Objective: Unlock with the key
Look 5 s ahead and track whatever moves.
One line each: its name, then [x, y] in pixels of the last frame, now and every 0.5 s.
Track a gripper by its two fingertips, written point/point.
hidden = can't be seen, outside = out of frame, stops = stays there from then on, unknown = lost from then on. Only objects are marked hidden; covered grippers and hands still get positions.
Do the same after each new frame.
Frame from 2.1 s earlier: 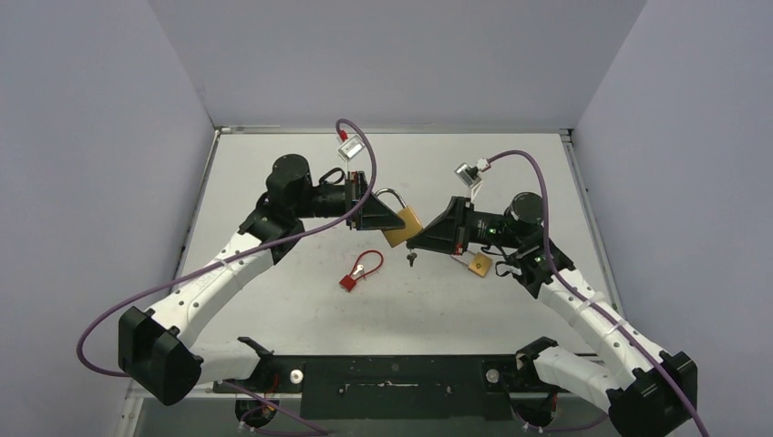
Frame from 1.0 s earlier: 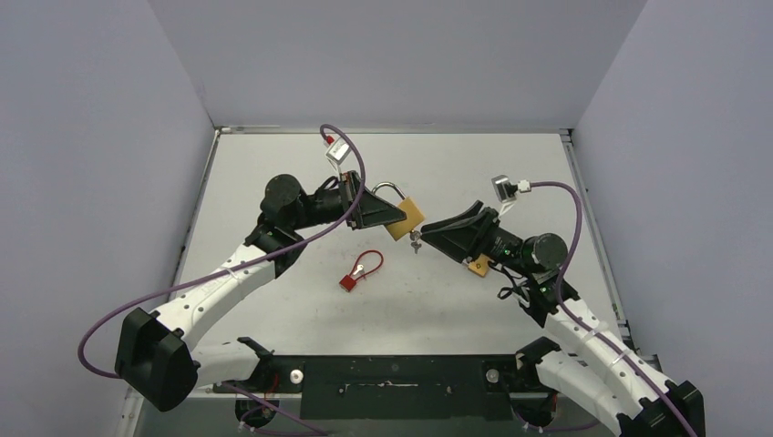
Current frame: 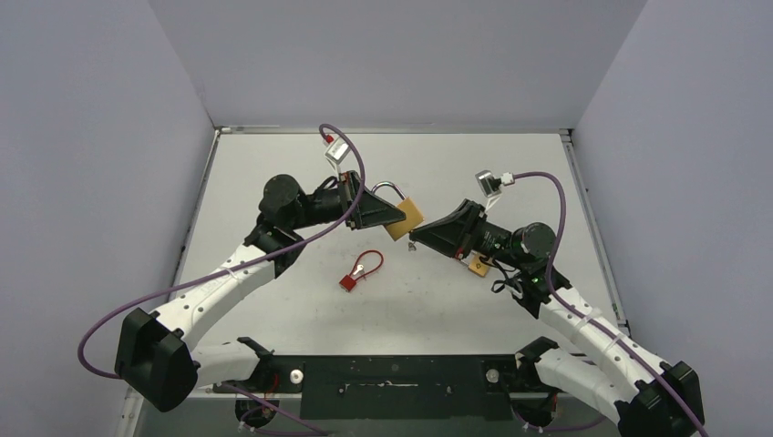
large brass padlock: [399, 211] [399, 204] [400, 198] [401, 204] [402, 204] [400, 203] [396, 216] [390, 235] [388, 225] [392, 210] [412, 200]
silver keys on a ring: [412, 243] [414, 241] [417, 239] [418, 236] [420, 238] [419, 236] [415, 250] [414, 255] [406, 240] [403, 221] [421, 212]
robot's left gripper: [405, 212]/[405, 212] [402, 205]/[402, 207] [409, 199]/[407, 204] [408, 205]/[408, 211] [412, 206]/[411, 211] [411, 205]/[410, 209] [388, 185]/[396, 190] [347, 204]/[370, 200] [311, 219]/[330, 213] [312, 239]/[332, 234] [322, 241]/[341, 236]
robot's right gripper: [410, 233]/[410, 232] [410, 225]/[409, 225] [416, 219]/[411, 219] [416, 224]/[424, 209] [407, 226]/[411, 213] [405, 220]/[406, 215] [403, 223]/[405, 219] [399, 243]/[401, 239] [390, 231]/[394, 231] [388, 213]/[392, 218] [416, 194]/[417, 200]

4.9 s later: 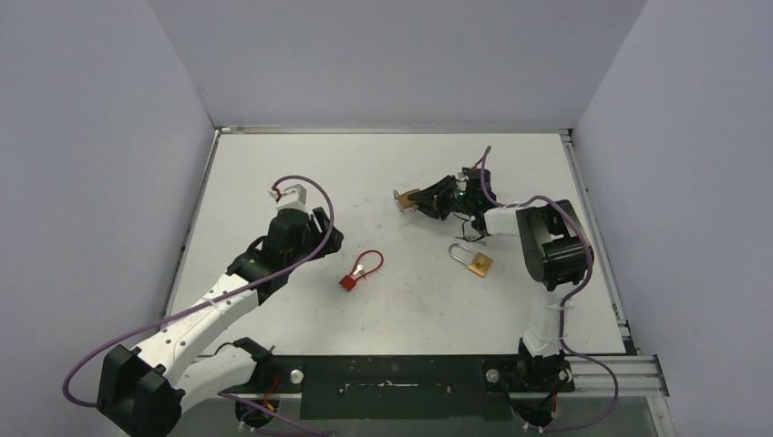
large brass padlock: [408, 200] [427, 196] [437, 199] stops
silver keys on a ring: [417, 212] [441, 211] [449, 212] [455, 215] stops
robot's left gripper: [321, 240]/[340, 235] [325, 241]/[344, 235] [321, 245]/[345, 240] [322, 248]/[347, 245] [326, 252]/[351, 250] stops
robot's right gripper: [410, 197]/[411, 203] [434, 195]/[436, 200] [441, 190]/[455, 203] [464, 209]/[488, 215] [468, 238]/[478, 238] [471, 233]/[478, 231] [470, 238]/[479, 236] [468, 234]/[482, 232] [466, 229]/[481, 234] [468, 231]/[480, 238] [475, 234]/[478, 236]

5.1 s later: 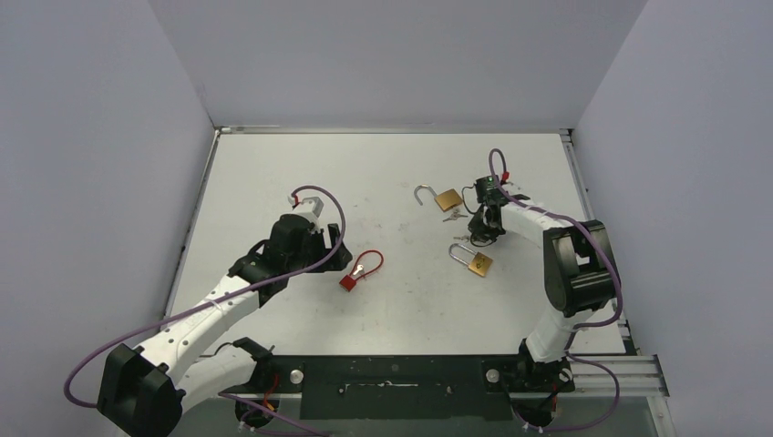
small keys on a ring: [469, 239] [469, 239] [469, 239] [467, 239] [463, 225] [426, 227] [395, 241] [379, 251] [377, 257] [377, 257] [366, 240]
robot's left gripper: [324, 256]/[350, 256] [325, 255]/[351, 254] [325, 256]/[350, 255] [323, 256]/[349, 254] [325, 251]/[350, 247] [353, 236]/[371, 234] [366, 227]/[375, 216] [376, 239]/[382, 226] [376, 244]/[381, 237] [380, 240]/[380, 239] [367, 218]/[368, 218]
robot's right gripper: [475, 235]/[478, 236] [471, 232]/[484, 238] [469, 232]/[478, 237] [469, 233]/[471, 235] [466, 220]/[469, 221] [426, 209]/[428, 209] [389, 241]/[391, 239] [378, 254]/[379, 251] [375, 257]/[376, 254] [375, 260]/[376, 256] [374, 244]/[386, 221]

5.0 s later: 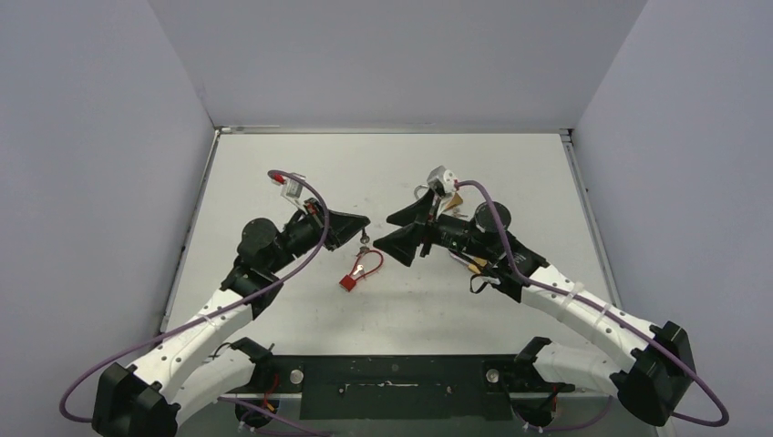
robot's left gripper: [367, 217]/[368, 217] [361, 203]/[362, 203] [359, 200]/[359, 201] [356, 200]/[357, 204] [361, 215]/[364, 217] [364, 221]/[366, 223] [364, 220]/[364, 221] [364, 217]/[364, 219] [361, 216]/[361, 217] stops
robot's right gripper: [373, 242]/[386, 219] [364, 225]/[371, 211] [358, 223]/[360, 217] [356, 223]/[357, 221] [357, 236]/[358, 234] [363, 235]/[363, 233] [369, 235]/[373, 219] [364, 230]/[366, 224] [359, 227]/[360, 222] stops

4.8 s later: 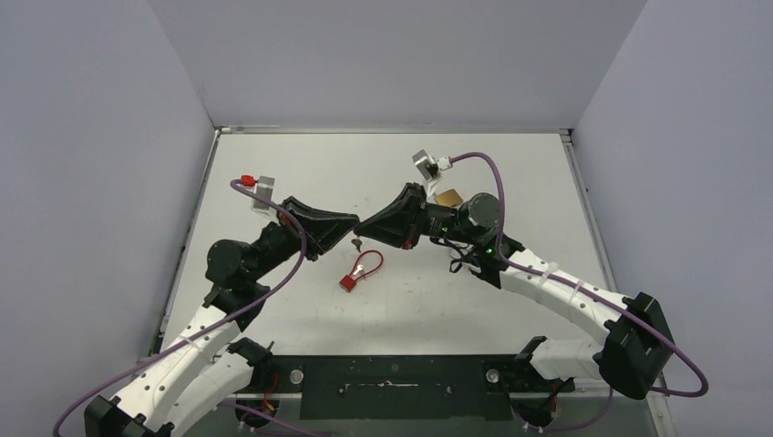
small long-shackle brass padlock: [472, 260] [472, 260] [472, 260] [474, 260] [465, 260] [447, 257] [430, 255] [422, 254] [419, 252] [419, 252] hidden
small keys on a ring: [356, 238] [387, 226] [446, 219] [502, 226] [516, 234] [511, 236] [505, 237] [500, 238] [496, 239] [493, 242] [493, 245]
robot's left gripper: [358, 216]/[358, 217] [332, 204]/[345, 213] [363, 235]/[379, 235] [454, 256]/[469, 259] [471, 252]/[486, 255] [462, 253]/[477, 255] [413, 259]/[427, 262] [409, 245]/[425, 246] [419, 239]/[437, 241] [407, 245]/[436, 246] [408, 254]/[432, 256]
robot's right gripper: [356, 228]/[356, 226] [385, 220]/[385, 218] [440, 210]/[442, 209] [519, 216]/[522, 217] [515, 227]/[518, 228] [513, 230]/[516, 231] [509, 230]/[511, 232] [503, 231]/[505, 232] [500, 232]/[503, 234] stops

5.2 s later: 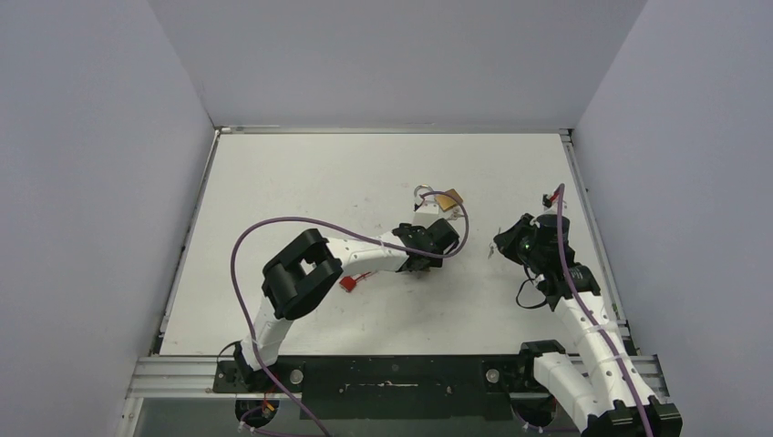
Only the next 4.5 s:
small long-shackle brass padlock: hidden hidden hidden [396, 260] [391, 242] [388, 237] stops
small keys on a ring: [493, 246] [492, 247] [489, 249] [466, 248] [423, 272] [403, 275] [397, 266] stops
robot's left gripper: [409, 254]/[430, 257] [407, 257]/[428, 259] [410, 260]/[428, 264] [389, 265]/[408, 267] [382, 243]/[400, 235] [380, 244]/[396, 234] [380, 247]/[395, 237] [381, 245]/[396, 234] [382, 245]/[397, 234] [377, 245]/[391, 234]
robot's right gripper: [497, 238]/[499, 239] [496, 241]/[498, 242] [493, 243]/[495, 244] [471, 242]/[473, 242] [418, 273]/[420, 273] [400, 267]/[402, 266] [396, 259]/[398, 259] stops

